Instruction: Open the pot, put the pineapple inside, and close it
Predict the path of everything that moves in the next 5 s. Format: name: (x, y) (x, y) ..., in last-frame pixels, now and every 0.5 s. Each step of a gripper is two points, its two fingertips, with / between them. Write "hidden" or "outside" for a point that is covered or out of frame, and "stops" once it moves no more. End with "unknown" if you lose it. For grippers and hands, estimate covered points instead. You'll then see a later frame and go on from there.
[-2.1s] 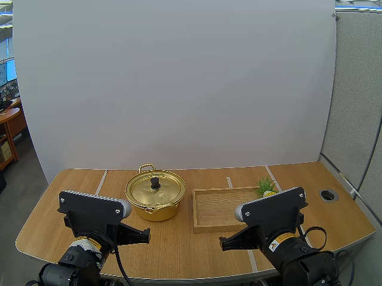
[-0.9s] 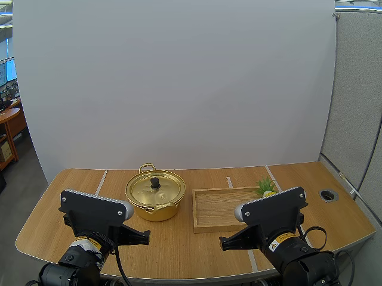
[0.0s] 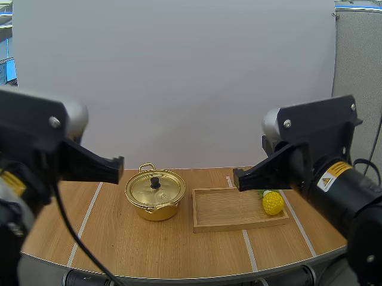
robot's left gripper: (89, 117)/(89, 117) (60, 99)/(60, 99) (62, 121)/(62, 121) (99, 115)/(99, 115) (124, 122)/(124, 122) (133, 135)/(133, 135) (141, 158)/(141, 158) (130, 151)/(154, 159) (129, 150)/(155, 164) (140, 160)/(161, 172) (147, 160)/(166, 169)
robot's right gripper: (268, 139)/(268, 139) (286, 140)/(286, 140) (297, 124)/(297, 124) (283, 125)/(283, 125) (279, 160)/(279, 160) (271, 184)/(271, 184) (270, 185)/(270, 185) (259, 187)/(282, 184) (252, 188)/(288, 183) stops

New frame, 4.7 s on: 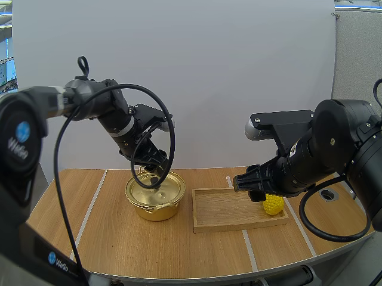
gold pot lid with black knob: (155, 188) (155, 188) (155, 188) (155, 188) (155, 188) (151, 141) (147, 83) (130, 37) (113, 2) stops
robot's left gripper: (145, 158)/(165, 169) (148, 166)/(167, 175) (148, 170)/(167, 179) (149, 173)/(167, 182) (154, 176)/(161, 180) (153, 153)/(160, 157) (145, 75)/(154, 79) outside outside outside outside
robot's right gripper: (252, 188)/(288, 183) (252, 188)/(288, 183) (252, 188)/(288, 183) (252, 188)/(288, 183) (252, 188)/(288, 183) (252, 188)/(288, 183) (252, 188)/(288, 183) (252, 188)/(288, 183) (257, 187)/(293, 183) (262, 192)/(296, 187) (255, 190)/(286, 184)

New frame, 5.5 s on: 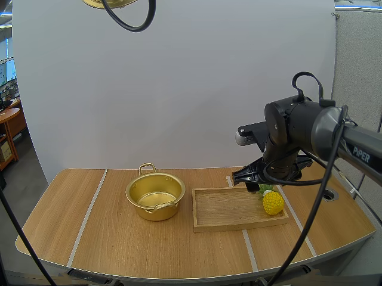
yellow toy pineapple: (271, 198) (271, 198) (271, 198) (271, 198) (271, 198) (271, 198) (270, 198) (270, 197) (257, 173) (209, 161) (175, 168)
robot's right gripper: (254, 186)/(285, 180) (269, 182)/(297, 180) (268, 187)/(294, 184) (267, 192)/(291, 188) (262, 198)/(286, 195) (261, 197)/(285, 193) (260, 205)/(283, 201) (261, 205)/(282, 202) (258, 176)/(279, 171) (197, 170)/(220, 162) (153, 182)/(175, 172)

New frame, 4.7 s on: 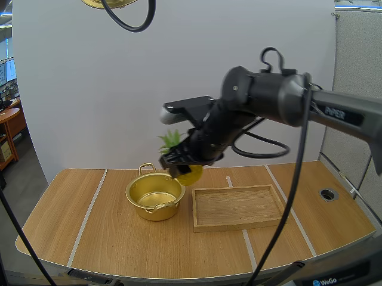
yellow toy pineapple: (183, 163) (170, 172) (158, 182) (160, 188) (161, 195) (159, 197) stops
robot's right gripper: (174, 171)/(197, 162) (148, 185)/(169, 176) (149, 190)/(168, 180) (152, 196)/(170, 186) (153, 203)/(171, 192) (154, 207)/(171, 197) (151, 205)/(170, 194) (147, 172)/(169, 161) (157, 157)/(184, 144) (178, 178)/(206, 162) (208, 206)/(223, 196)

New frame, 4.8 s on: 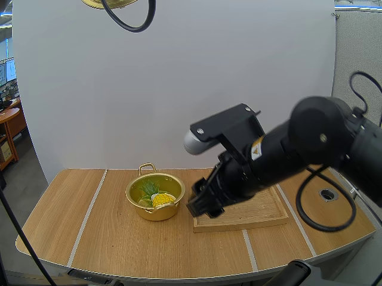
gold pot lid with black knob: (110, 1) (110, 1) (110, 1) (116, 4) (124, 27) (136, 93) (146, 146) (149, 175) (153, 182) (156, 185) (156, 188)
robot's left gripper: outside outside outside outside (116, 1)/(127, 5) (131, 71)/(140, 76) (146, 131)/(154, 134) (148, 165)/(156, 168) (152, 162)/(159, 165) (155, 170)/(162, 173) (155, 177)/(162, 180)
robot's right gripper: (195, 201)/(223, 182) (222, 205)/(222, 204) (227, 206)/(227, 206) stops

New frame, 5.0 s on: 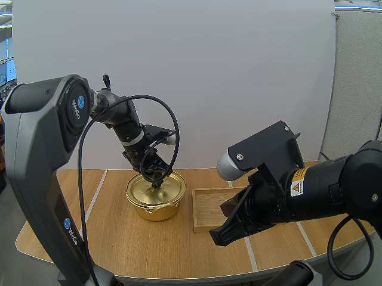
robot's left gripper: (155, 177)/(162, 180) (155, 177)/(162, 180) (151, 179)/(169, 187) (149, 159)/(167, 168) (136, 93)/(160, 109) (118, 63)/(151, 84) (111, 94)/(144, 113) (120, 138)/(120, 139) (115, 146)/(115, 146) (103, 139)/(103, 139) (112, 172)/(112, 172)
robot's right gripper: (228, 205)/(228, 205) (228, 205)/(228, 205) (228, 205)/(228, 205) (228, 206)/(228, 206) (228, 206)/(228, 206) (230, 205)/(230, 205) (238, 201)/(238, 201) (244, 198)/(244, 198) (258, 170)/(258, 170) (255, 158)/(255, 158) (259, 183)/(259, 183)

